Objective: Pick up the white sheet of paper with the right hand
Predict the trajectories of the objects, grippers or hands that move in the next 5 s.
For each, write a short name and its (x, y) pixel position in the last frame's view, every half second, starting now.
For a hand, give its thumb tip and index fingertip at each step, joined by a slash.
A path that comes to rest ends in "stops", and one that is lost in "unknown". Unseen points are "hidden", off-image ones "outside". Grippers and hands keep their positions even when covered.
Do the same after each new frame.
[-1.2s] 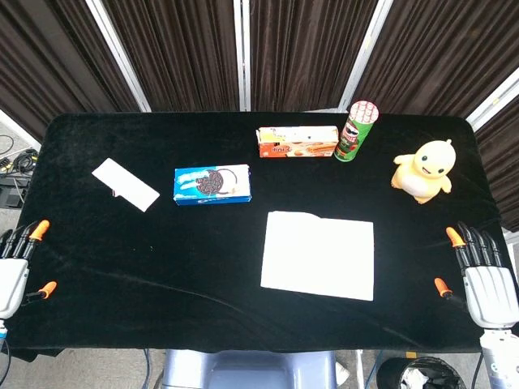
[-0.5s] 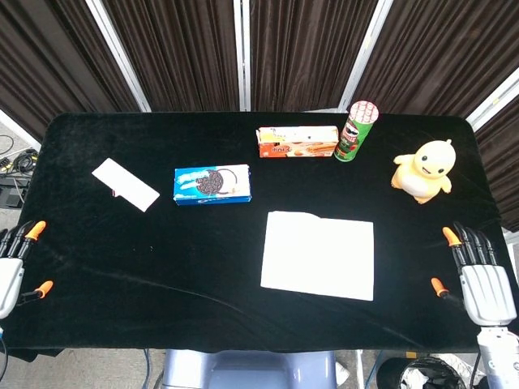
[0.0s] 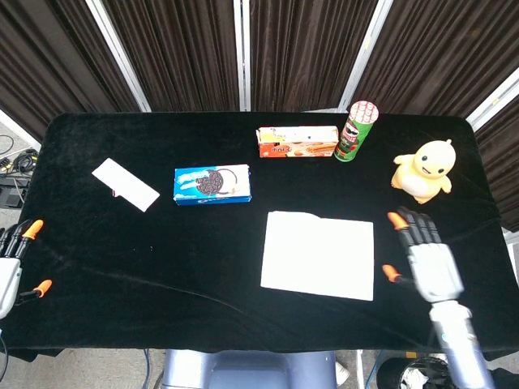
notebook with white pages: (318, 255) (318, 255) (318, 255) (318, 255) (318, 255) (318, 255) (318, 255) (319, 254) (322, 250) (331, 238) (351, 231)
left robot hand: (50, 280)/(41, 220) (49, 279)/(40, 219) (48, 279)/(38, 219) (41, 276)/(28, 216) (37, 274)/(21, 214) (33, 272)/(16, 212) (30, 272)/(10, 211) (32, 272)/(13, 211) stops
right robot hand: (384, 266)/(389, 213) (328, 283)/(325, 231) (303, 293)/(299, 243) (285, 293)/(282, 244) (281, 294)/(277, 245) (278, 296)/(274, 247) (280, 292)/(277, 246) (283, 288)/(279, 244) (285, 281)/(281, 241) (295, 264)/(294, 229) (329, 248)/(332, 218)

